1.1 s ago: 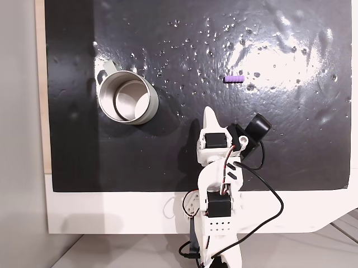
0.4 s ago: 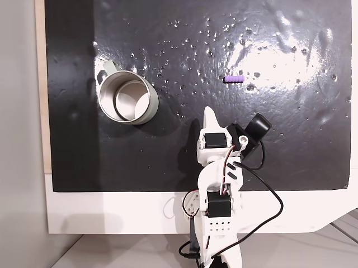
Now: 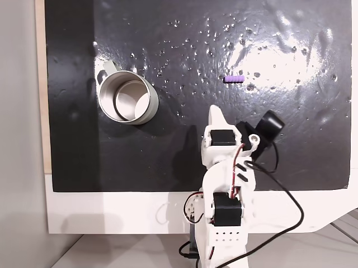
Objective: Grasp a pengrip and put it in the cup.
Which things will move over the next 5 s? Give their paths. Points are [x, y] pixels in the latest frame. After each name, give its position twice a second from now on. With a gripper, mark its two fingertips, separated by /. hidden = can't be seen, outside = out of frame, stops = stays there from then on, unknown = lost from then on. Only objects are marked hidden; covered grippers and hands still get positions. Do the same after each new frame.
gripper: [217, 108]/[217, 108] [240, 93]/[244, 78] [244, 90]/[247, 67] [240, 93]/[241, 71] [241, 87]/[242, 67] [241, 87]/[241, 68] [241, 85]/[241, 84] [252, 72]/[252, 71] [243, 76]/[243, 75] [164, 86]/[163, 85] [131, 97]/[130, 96]

